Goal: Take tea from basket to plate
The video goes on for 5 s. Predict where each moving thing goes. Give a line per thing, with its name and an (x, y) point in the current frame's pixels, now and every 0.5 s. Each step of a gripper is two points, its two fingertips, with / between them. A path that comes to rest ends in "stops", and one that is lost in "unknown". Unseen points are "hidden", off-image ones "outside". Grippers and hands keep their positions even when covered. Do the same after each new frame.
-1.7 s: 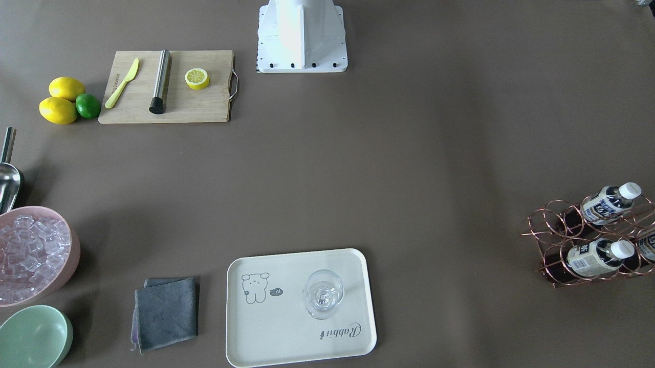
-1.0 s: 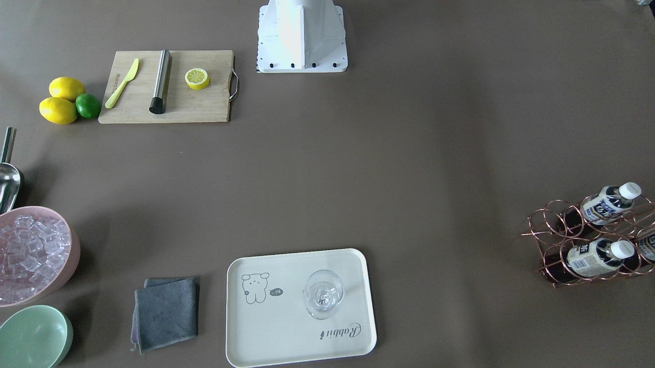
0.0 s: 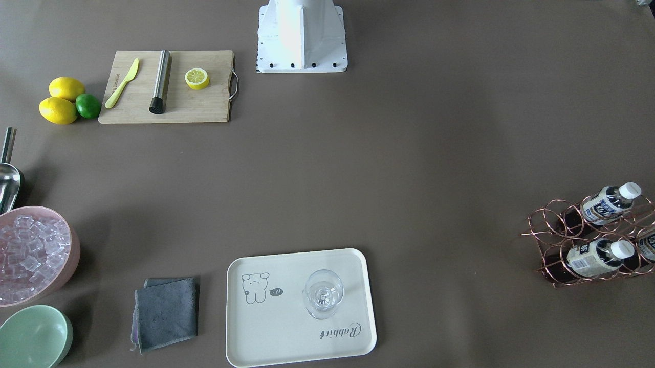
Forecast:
copper wire basket: (604, 239) (604, 239) (604, 239) (604, 239) (604, 239) (604, 239) (604, 239) (602, 232) (601, 224) (592, 216) (524, 203)
white-capped tea bottle: (586, 260) (586, 260) (586, 260) (586, 260) (586, 260) (586, 260) (586, 260) (585, 253) (583, 246) (573, 239) (501, 225)
white-capped tea bottle: (598, 211) (598, 211) (598, 211) (598, 211) (598, 211) (598, 211) (598, 211) (596, 203) (595, 196) (586, 188) (521, 176)
white-capped tea bottle: (648, 248) (648, 248) (648, 248) (648, 248) (648, 248) (648, 248) (648, 248) (648, 242) (648, 235) (640, 227) (573, 214)
robot's left gripper: outside outside outside outside outside outside outside outside outside outside (633, 155)/(623, 144)

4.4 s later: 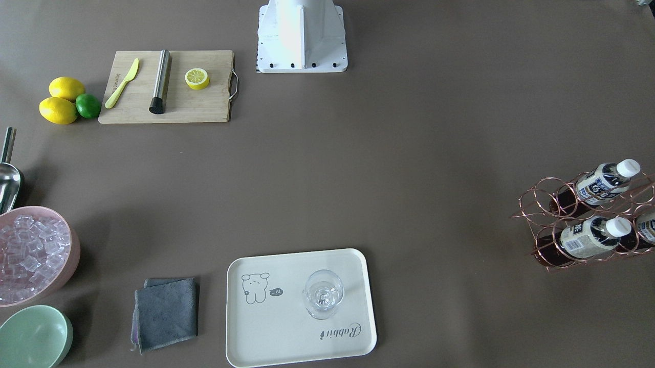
copper wire basket: (600, 218) (532, 204) (464, 191) (403, 172) (351, 143) (302, 116) (302, 120) (302, 124) (308, 129) stops
white-capped tea bottle: (581, 240) (510, 227) (438, 214) (373, 193) (319, 162) (266, 132) (267, 136) (267, 141) (272, 146) stops
white-capped tea bottle: (594, 189) (528, 178) (463, 166) (403, 149) (351, 123) (302, 97) (301, 101) (301, 105) (306, 110) stops
white-capped tea bottle: (648, 229) (581, 215) (514, 202) (452, 183) (397, 156) (344, 131) (344, 134) (344, 138) stops
robot's left gripper: outside (646, 156)/(636, 145) (521, 146)/(514, 135) (409, 124)/(405, 114) (340, 96)/(338, 87) (307, 77)/(305, 68) (304, 79)/(302, 70) (307, 85)/(305, 76) stops
robot's right gripper: outside outside outside outside (38, 142)/outside (109, 135)/(74, 169) (137, 125)/(103, 162) (220, 122)/(188, 160) (261, 113)/(230, 148) (276, 109)/(247, 142) (282, 112)/(253, 144)

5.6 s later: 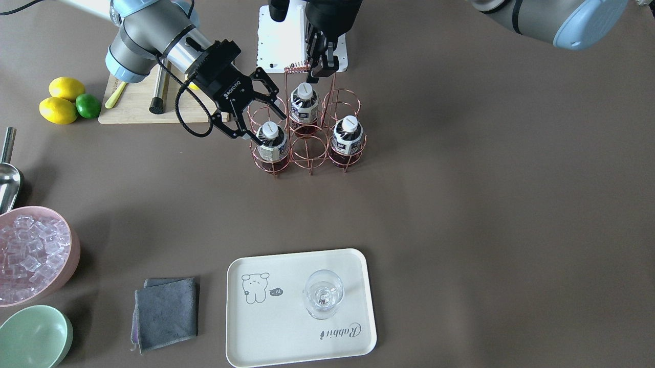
copper wire basket: (307, 126) (306, 130) (305, 134) (303, 138) (301, 138) (300, 136) (311, 142) (353, 158) (406, 176) (471, 195) (536, 213)
white-capped tea bottle: (271, 144) (271, 144) (272, 146) (273, 147) (258, 186) (235, 249) (241, 291) (247, 303) (253, 303) (256, 301) (259, 299)
white-capped tea bottle: (304, 107) (305, 110) (303, 113) (301, 116) (299, 116) (298, 115) (309, 121) (352, 136) (406, 154) (472, 172) (539, 191)
white-capped tea bottle: (347, 139) (346, 143) (345, 146) (343, 149) (342, 149) (341, 148) (355, 155) (400, 172) (458, 192) (520, 213) (582, 235)
robot's left gripper: (309, 87)/(308, 78) (309, 87)/(308, 78) (309, 86)/(308, 77) (309, 86)/(307, 77) (309, 84)/(307, 75) (310, 84)/(308, 75) (326, 91)/(323, 81) (392, 114)/(388, 104) (489, 142)/(484, 130) (580, 168)/(574, 155) outside
robot's right gripper: (284, 119)/(262, 143) (280, 128)/(269, 140) (288, 123)/(275, 135) (284, 123)/(269, 137) (254, 145)/(236, 160) (236, 246)/(216, 261) (242, 298)/(223, 312) (252, 298)/(234, 311) (257, 297)/(239, 309) (269, 286)/(233, 311) (277, 274)/(229, 308)

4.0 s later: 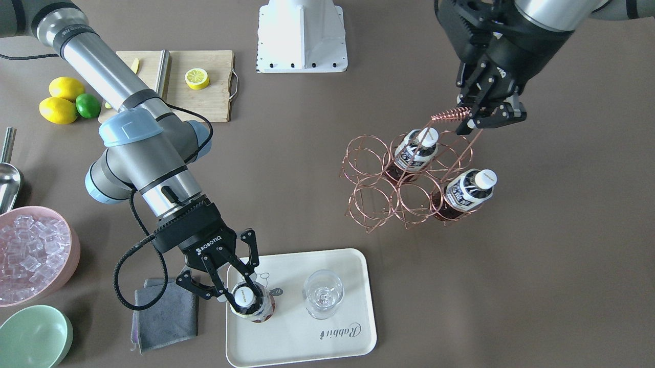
copper wire basket: (411, 178) (477, 196) (542, 215) (601, 232) (613, 241) stops
white-capped tea bottle: (411, 155) (478, 174) (545, 193) (605, 211) (617, 220) (622, 220) stops
white-capped tea bottle: (464, 194) (526, 216) (588, 237) (644, 257) (651, 264) stops
robot's left gripper: (498, 144)/(492, 132) (589, 170)/(582, 157) outside outside outside outside stops
robot's right gripper: (257, 297)/(240, 309) (270, 284)/(232, 311) (278, 272)/(229, 306) (243, 231)/(184, 258) (107, 215)/(44, 223) outside outside outside outside outside outside

